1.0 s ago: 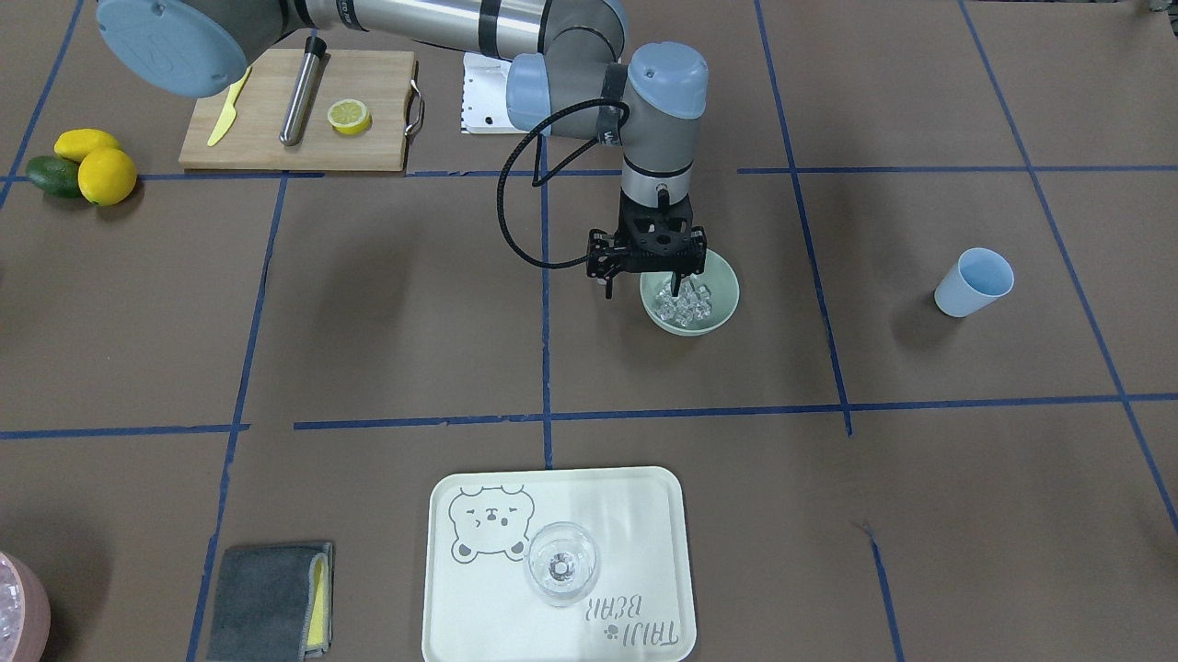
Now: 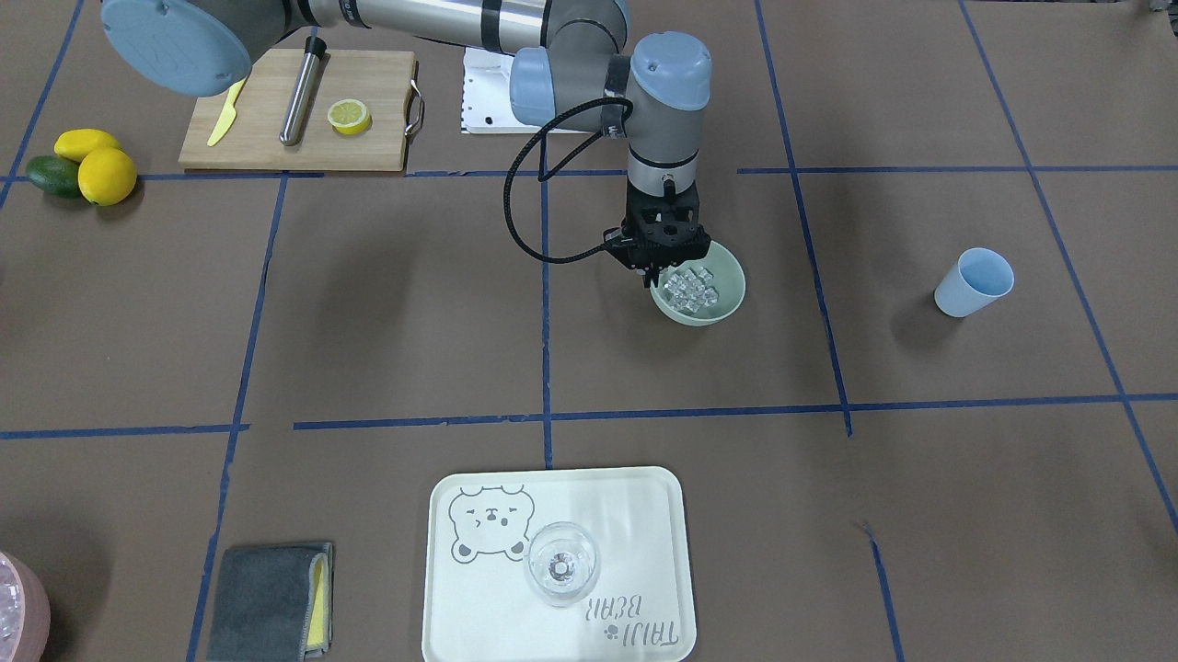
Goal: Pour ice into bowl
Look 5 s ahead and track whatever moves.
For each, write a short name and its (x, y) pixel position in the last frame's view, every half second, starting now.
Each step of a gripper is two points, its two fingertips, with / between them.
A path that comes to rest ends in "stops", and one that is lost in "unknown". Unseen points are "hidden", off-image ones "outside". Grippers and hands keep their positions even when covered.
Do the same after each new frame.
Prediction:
green bowl with ice: (698, 285) (600, 289) (503, 293) (391, 292) (273, 290) (156, 287) (145, 286) stops
robot's right gripper: (651, 286)/(648, 286) (642, 295)/(639, 296) (489, 311)/(485, 312) (254, 313)/(250, 314) (126, 293)/(123, 295) (101, 305)/(98, 306) (99, 310)/(73, 319) outside outside outside outside

